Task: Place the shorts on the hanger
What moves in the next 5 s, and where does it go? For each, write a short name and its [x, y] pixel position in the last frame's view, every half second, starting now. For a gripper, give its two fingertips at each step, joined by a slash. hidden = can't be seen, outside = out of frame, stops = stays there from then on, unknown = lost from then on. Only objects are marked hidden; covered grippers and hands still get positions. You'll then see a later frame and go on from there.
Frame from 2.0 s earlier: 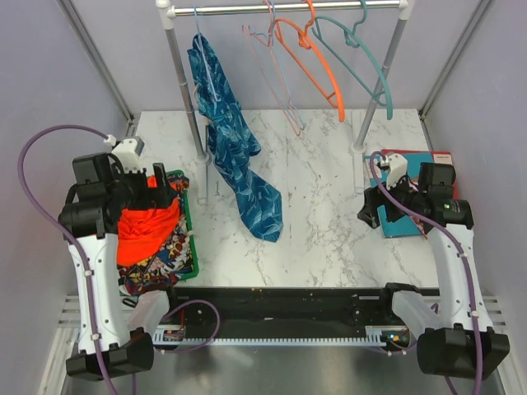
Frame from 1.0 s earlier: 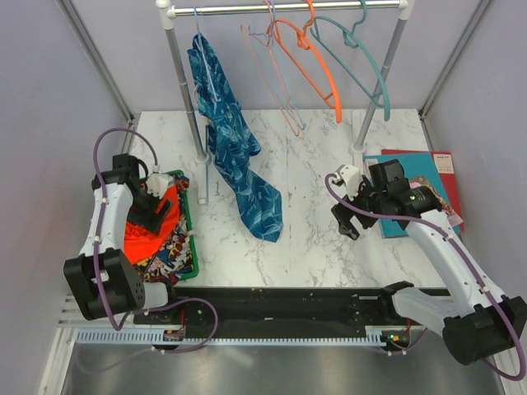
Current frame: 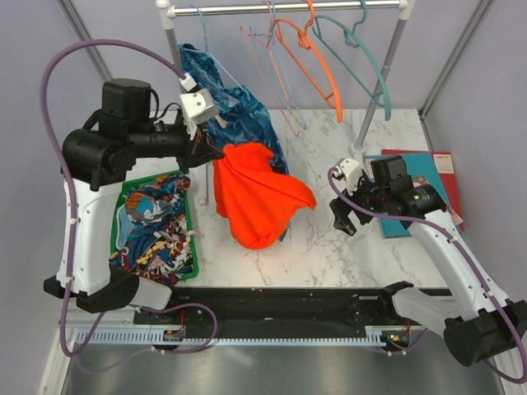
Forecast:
orange shorts: [257, 195] [259, 233] [286, 249] [295, 255] [295, 255] [295, 255] [297, 258] [300, 260] [301, 262] [301, 258] [297, 218]
robot's left gripper: [225, 154]/[225, 154] [260, 172]/[260, 172] [267, 258]/[265, 268] [225, 208]/[230, 224] [226, 206]/[233, 221] [227, 207]/[234, 222] [230, 212]/[235, 228] [264, 218]/[261, 235] [289, 206]/[289, 223] [289, 227]/[289, 227] [254, 160]/[254, 160]
robot's right gripper: [335, 225]/[352, 205] [339, 218]/[357, 200] [345, 216]/[363, 198] [323, 227]/[331, 212] [298, 214]/[304, 209] [295, 213]/[295, 213] [315, 223]/[315, 223] [339, 256]/[339, 256] [348, 262]/[348, 262] [350, 261]/[350, 261] [340, 178]/[340, 178]

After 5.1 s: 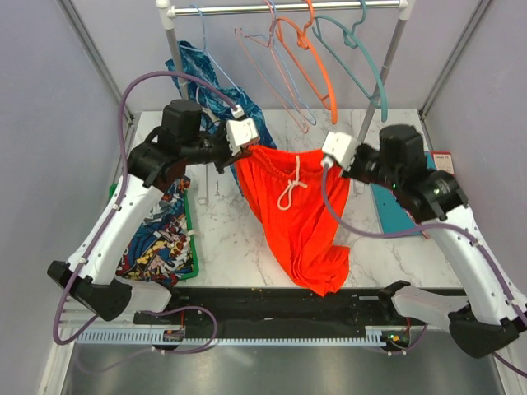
orange shorts: [296, 210] [289, 218] [287, 228] stops
teal plastic hanger: [353, 56] [354, 56] [353, 56] [353, 56] [353, 56] [353, 56] [354, 58] [363, 70] [372, 82] [372, 81] [321, 88]
robot's left gripper: [252, 153]/[252, 153] [247, 206]/[247, 206] [250, 235]/[247, 248] [238, 192]/[241, 224] [229, 162]/[242, 196] [226, 167]/[239, 201] [222, 162]/[239, 190] [223, 161]/[240, 189] [225, 161]/[242, 189] [215, 161]/[234, 187] [211, 167]/[231, 193]
robot's right gripper: [344, 159]/[344, 159] [336, 209]/[336, 209] [330, 240]/[326, 215] [336, 204]/[348, 169] [348, 63]/[387, 42] [355, 74]/[384, 63] [364, 77]/[367, 76] [375, 72]/[378, 71] [389, 110]/[392, 109] [409, 122]/[413, 120] [352, 118]/[354, 117]

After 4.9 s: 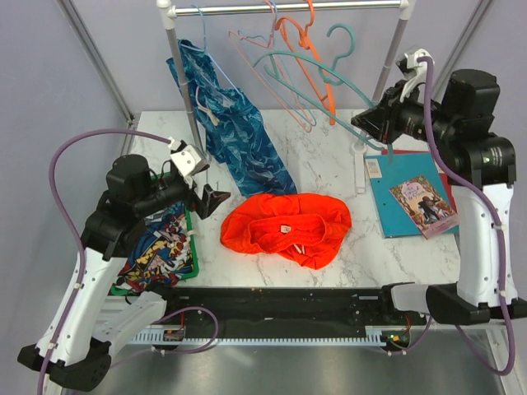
teal plastic hanger: [328, 91] [319, 74] [324, 58] [356, 67] [332, 117] [324, 211] [302, 233] [302, 227] [313, 229] [314, 224] [318, 223]
orange plastic hanger: [308, 59] [311, 56] [321, 51] [358, 55] [342, 58] [354, 58] [350, 58] [351, 60] [362, 61] [356, 58] [358, 58]
pink wire hanger: [273, 72] [283, 66] [301, 58] [345, 65] [328, 70] [347, 68] [330, 67] [338, 68] [345, 70] stops
light blue wire hanger: [280, 71] [290, 65] [309, 58] [352, 63] [335, 67] [350, 66] [341, 66] [344, 66] [353, 69] [348, 67] [349, 67]
robot's left gripper: [211, 166]/[230, 192] [212, 171]/[231, 196] [212, 172]/[231, 197] [214, 173]/[233, 199] [219, 179]/[236, 204] [231, 197]/[240, 224] [256, 226]/[256, 249] [256, 238]/[256, 240] [256, 238]/[256, 241] [243, 224]/[248, 239] [248, 233]/[250, 250]
robot's right gripper: [354, 119]/[356, 118] [318, 102]/[320, 101] [340, 84]/[343, 84] [365, 99]/[368, 99] [360, 148]/[362, 146] [368, 232]/[369, 229] [346, 238]/[346, 235] [331, 234]/[332, 202] [300, 222]/[299, 215] [315, 214]/[315, 213] [317, 216]/[317, 216]

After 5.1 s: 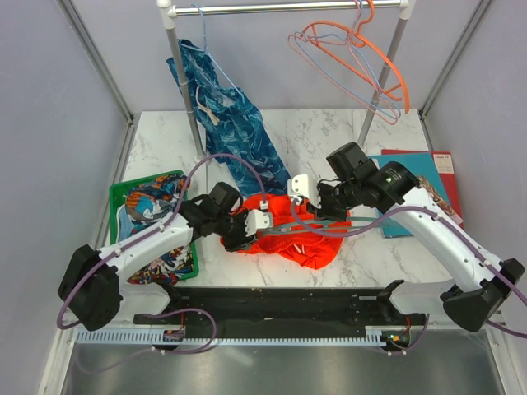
teal plastic hanger: [319, 223] [316, 220] [309, 219] [305, 220] [302, 219] [296, 213] [289, 206] [285, 201] [285, 196] [291, 204] [293, 204]
orange plastic hanger: [358, 58] [358, 59] [357, 61] [352, 60] stops
robot's left gripper: [248, 237]/[250, 249] [248, 237]/[248, 237] [251, 233]/[251, 233] [235, 221]/[240, 241] [247, 230]/[249, 241] [250, 235]/[251, 239] [251, 234]/[253, 237] [251, 233]/[253, 235] [242, 223]/[244, 226] [236, 229]/[237, 233] [239, 221]/[240, 225]
robot's right gripper: [315, 218]/[315, 217] [303, 217]/[303, 217] [291, 216]/[291, 216] [287, 217]/[287, 217] [286, 215]/[286, 215] [299, 213]/[304, 192] [325, 231]/[334, 217] [320, 233]/[330, 220] [350, 209]/[350, 209] [357, 199]/[357, 199] [360, 198]/[360, 198]

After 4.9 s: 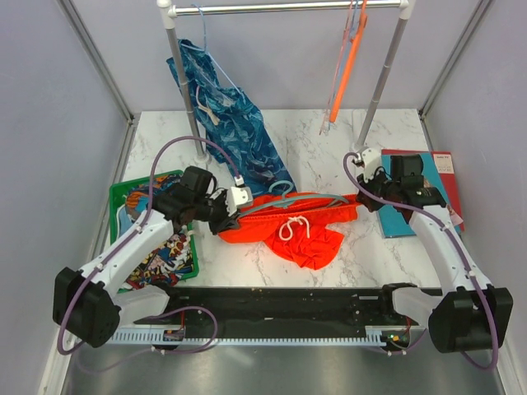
orange shorts: [293, 228] [295, 227] [292, 229] [293, 230] [295, 233] [311, 235] [336, 210] [325, 144] [302, 94] [294, 85] [281, 81]
teal plastic hanger: [291, 203] [298, 205] [292, 211] [293, 211] [295, 217] [316, 209] [339, 166] [328, 95] [314, 49] [304, 38] [288, 37]
orange plastic hanger: [350, 60] [352, 61] [354, 61] [356, 61] [356, 61] [358, 61] stops
robot's left gripper: [237, 222]/[238, 226] [247, 220]/[247, 224] [241, 225]/[242, 229] [243, 224]/[244, 228] [243, 226]/[243, 230] [244, 197]/[248, 229] [240, 185]/[249, 216] [236, 189]/[247, 221] [234, 197]/[245, 228] [231, 201]/[242, 233] [231, 203]/[241, 235]
robot's right gripper: [359, 198]/[359, 198] [354, 200]/[363, 191] [348, 204]/[360, 179] [321, 217]/[321, 194] [321, 218]/[321, 217] [344, 221]/[344, 220] [376, 193]/[376, 193] [345, 117]/[346, 116] [327, 70]/[327, 70] [312, 60]/[313, 60] [293, 61]/[293, 61]

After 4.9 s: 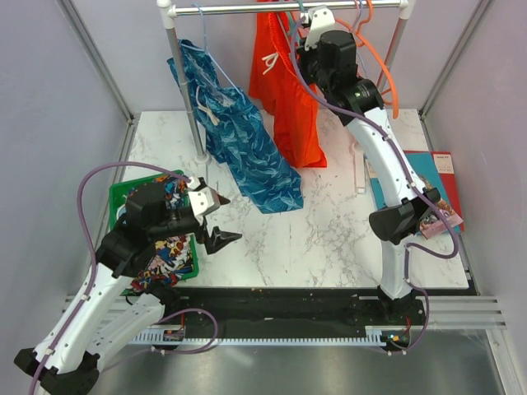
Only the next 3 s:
orange shorts: [288, 82] [261, 78] [253, 81] [259, 90] stops
teal plastic hanger: [296, 36] [265, 37] [251, 41] [248, 46] stops
robot's left gripper: [231, 202]/[242, 234] [229, 205]/[240, 237] [227, 209]/[238, 241] [227, 209]/[239, 240] [209, 183]/[229, 206] [177, 185]/[204, 199] unknown
robot's right gripper: [302, 61]/[302, 61] [269, 63]/[270, 63] [253, 62]/[253, 62] [250, 64]/[280, 50] [292, 69]/[331, 49] [348, 166]/[382, 145] unknown

